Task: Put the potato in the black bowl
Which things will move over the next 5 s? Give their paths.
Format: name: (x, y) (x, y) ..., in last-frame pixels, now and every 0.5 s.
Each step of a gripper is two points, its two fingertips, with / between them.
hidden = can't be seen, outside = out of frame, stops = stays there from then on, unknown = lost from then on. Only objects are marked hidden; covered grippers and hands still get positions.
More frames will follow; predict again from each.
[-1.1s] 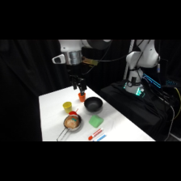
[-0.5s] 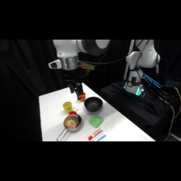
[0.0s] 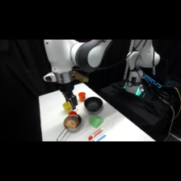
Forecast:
brown plush potato toy: (72, 121) (72, 121) (72, 121) (72, 121) (72, 121) (72, 121) (72, 115) (75, 106) (84, 95) (89, 95) (91, 98)
gripper: (68, 101)/(74, 109) (69, 109)/(75, 117) (70, 114)/(75, 122) (70, 115)/(75, 123) (71, 118)/(75, 123) (72, 119)/(73, 120) (72, 114)/(73, 116) (74, 102)/(75, 103) (84, 93)/(85, 93) (90, 92)/(90, 93) (93, 95)/(94, 96)

